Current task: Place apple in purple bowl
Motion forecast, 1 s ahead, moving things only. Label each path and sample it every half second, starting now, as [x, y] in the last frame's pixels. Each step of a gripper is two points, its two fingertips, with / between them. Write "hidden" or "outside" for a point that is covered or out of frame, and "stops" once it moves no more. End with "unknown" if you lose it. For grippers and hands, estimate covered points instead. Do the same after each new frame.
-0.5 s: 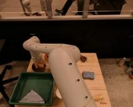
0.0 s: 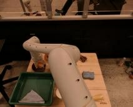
robot's right gripper: [42, 66]/[38, 68] [46, 64]/[34, 69] [46, 64]/[33, 69]

